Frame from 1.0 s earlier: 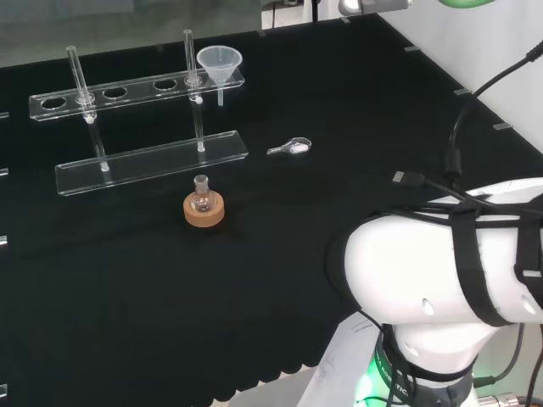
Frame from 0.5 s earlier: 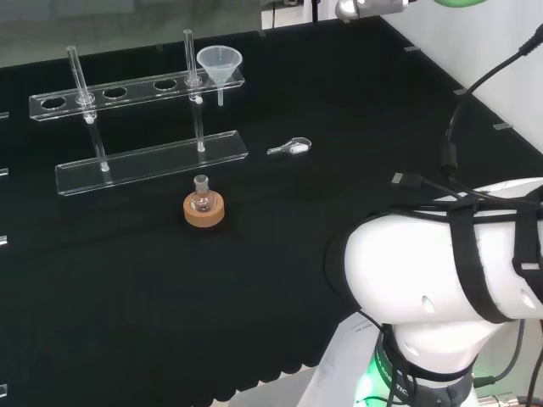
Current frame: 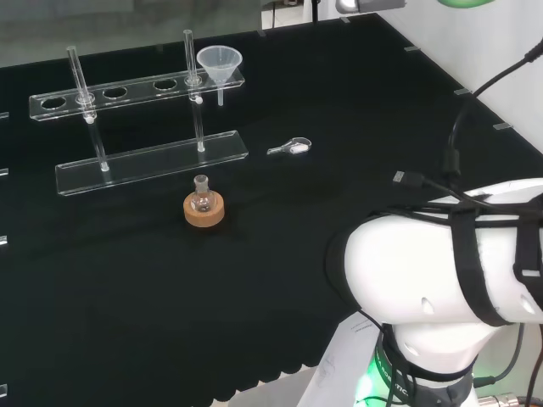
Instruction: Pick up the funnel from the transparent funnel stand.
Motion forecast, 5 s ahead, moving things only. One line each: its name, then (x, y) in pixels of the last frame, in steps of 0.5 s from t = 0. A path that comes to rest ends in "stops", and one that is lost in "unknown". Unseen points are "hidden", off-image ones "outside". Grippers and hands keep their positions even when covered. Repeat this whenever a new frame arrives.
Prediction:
robot's hand: outside outside outside outside outside (212, 31) (214, 41) (208, 47) (208, 56) (213, 59) (209, 62)

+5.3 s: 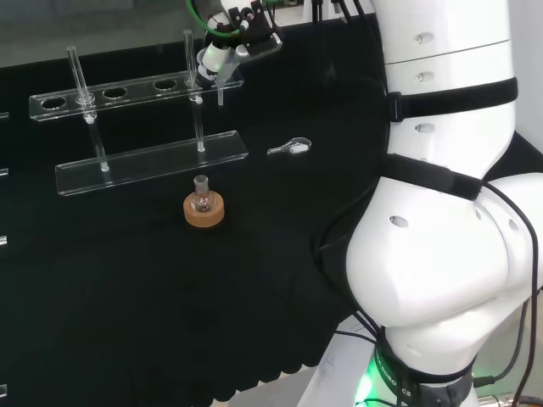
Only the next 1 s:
translucent plastic funnel: (220, 67) (217, 48) (215, 30)
robot's hand: (206, 63) (222, 60) (221, 31)

